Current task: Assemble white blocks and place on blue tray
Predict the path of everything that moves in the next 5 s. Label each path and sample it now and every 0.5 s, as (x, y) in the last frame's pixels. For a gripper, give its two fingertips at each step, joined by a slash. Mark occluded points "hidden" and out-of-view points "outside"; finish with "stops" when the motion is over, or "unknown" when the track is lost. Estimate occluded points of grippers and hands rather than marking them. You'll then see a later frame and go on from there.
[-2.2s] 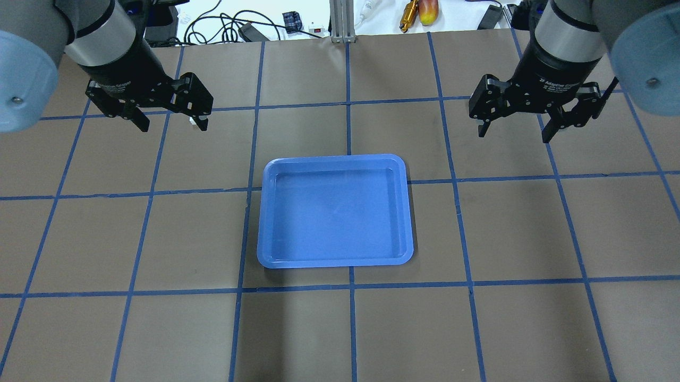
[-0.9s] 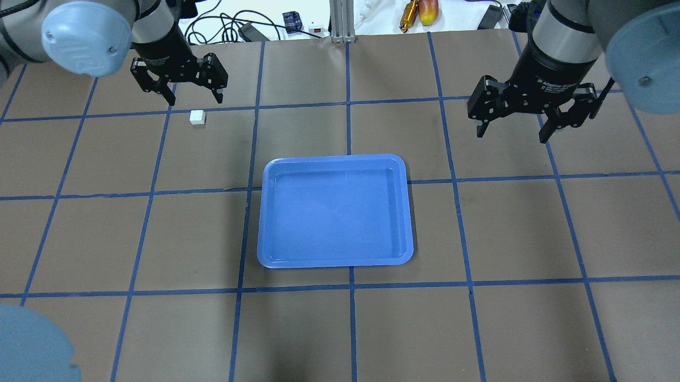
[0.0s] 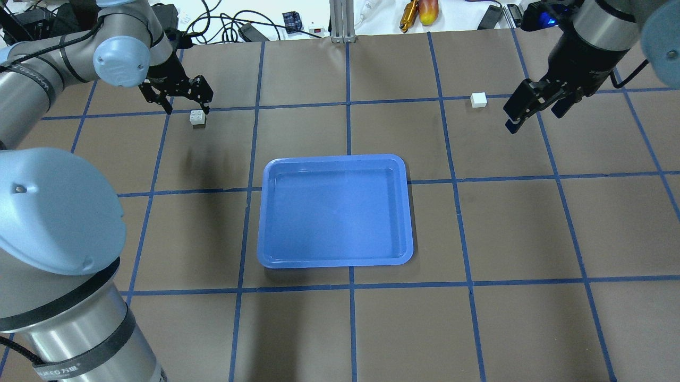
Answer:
small white block: (198, 118) (198, 118) (198, 118) (199, 116) (204, 114) (235, 131) (288, 166) (323, 190) (330, 205) (333, 214) (334, 216)
robot's left gripper: (171, 114)/(205, 114) (177, 117)/(209, 115) (189, 120)/(213, 119) (193, 115)/(206, 114) (199, 114)/(211, 114) (238, 137)/(251, 137) (283, 164)/(298, 162) (317, 192)/(332, 191) (323, 206)/(337, 204) (326, 214)/(340, 212) (327, 217)/(342, 215)
robot's right gripper: (518, 131)/(557, 114) (546, 138)/(564, 110) (550, 129)/(554, 99) (552, 121)/(550, 93) (532, 107)/(528, 77) (526, 103)/(518, 74) (511, 110)/(501, 83) (494, 112)/(485, 86) (490, 110)/(482, 86) stops

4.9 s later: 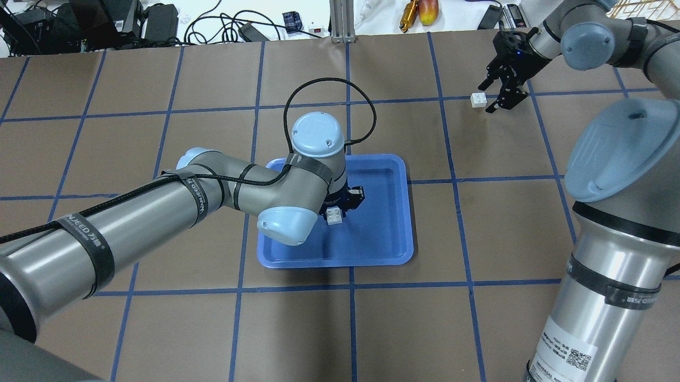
small white block: (478, 100) (478, 100) (478, 100) (480, 94) (463, 94) (441, 131) (411, 157) (381, 183) (363, 199) (355, 206) (349, 212)
robot's left gripper: (327, 217)/(342, 214) (319, 217)/(349, 212) (307, 211)/(344, 203) (293, 207)/(330, 197) (288, 216)/(324, 207) (297, 219)/(326, 210) (306, 215)/(314, 212) (316, 216)/(316, 216) stops
robot's right gripper: (487, 112)/(481, 90) (486, 110)/(480, 93) (486, 105)/(482, 95) (488, 98)/(485, 88) (470, 99)/(467, 88) (448, 138)/(445, 127) (407, 174)/(404, 161) (379, 194)/(378, 181) (365, 206)/(364, 193) (358, 211)/(357, 198) (354, 219)/(353, 206)

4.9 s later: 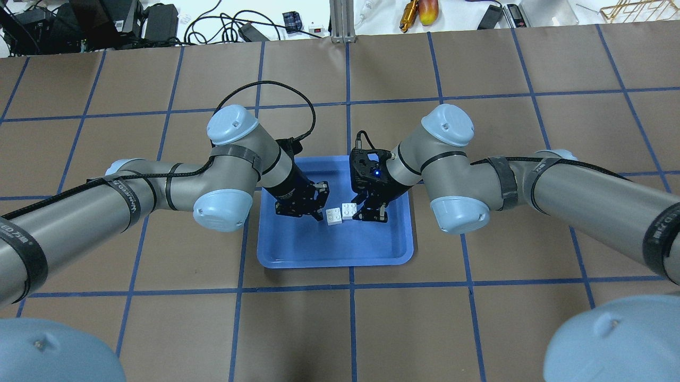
robot's right gripper: (355, 218)/(354, 205) (355, 223)/(354, 210) (354, 224)/(353, 211) (351, 227)/(350, 214) (354, 229)/(355, 207) (360, 222)/(371, 190) (377, 192)/(403, 169) (426, 141)/(463, 131) (471, 115)/(513, 107) (491, 98)/(541, 97) (496, 95)/(552, 102)

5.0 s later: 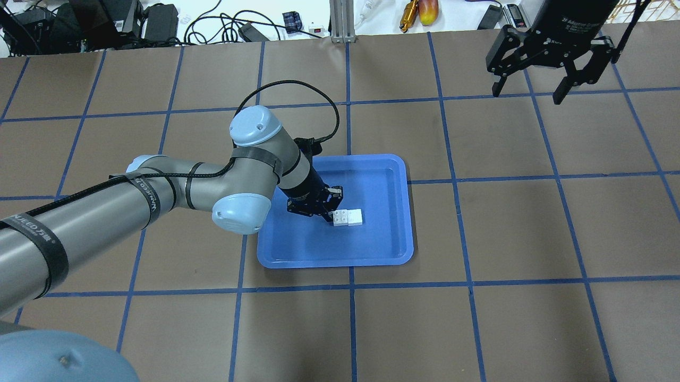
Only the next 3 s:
robot's left gripper: (331, 219)/(331, 219) (328, 208)/(328, 208) (312, 193)/(312, 193) (272, 175)/(272, 175) (221, 160)/(236, 159) (155, 140)/(206, 139) (130, 136)/(186, 137)
robot's right gripper: (498, 95)/(554, 102) (517, 95)/(579, 101) (485, 101)/(546, 107) (475, 116)/(535, 121) (474, 117)/(534, 120) (479, 117)/(540, 121) (482, 127)/(542, 130)

